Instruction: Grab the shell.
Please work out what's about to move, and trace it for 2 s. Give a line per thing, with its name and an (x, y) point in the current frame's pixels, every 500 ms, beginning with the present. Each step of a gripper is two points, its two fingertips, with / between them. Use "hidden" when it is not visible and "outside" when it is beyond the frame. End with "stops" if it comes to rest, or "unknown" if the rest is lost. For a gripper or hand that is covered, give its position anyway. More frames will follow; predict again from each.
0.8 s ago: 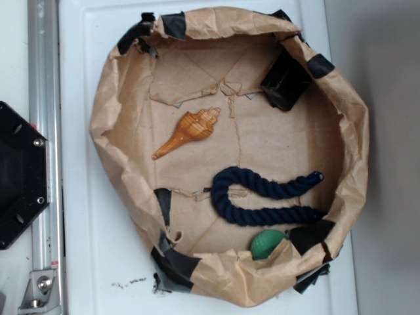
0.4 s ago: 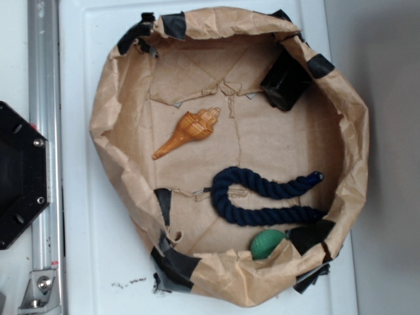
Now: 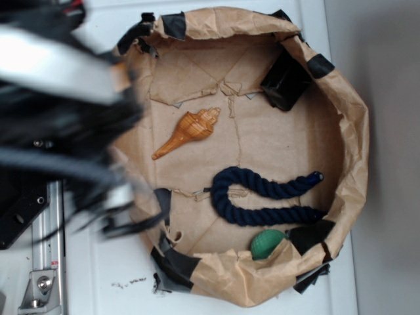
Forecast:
orange spiral shell: (190, 130) (190, 130) (190, 140) stops
black robot gripper: (118, 172)/(121, 112) (197, 147)/(193, 95) (200, 161)/(196, 116) (197, 159)/(193, 119) (196, 152)/(192, 127)

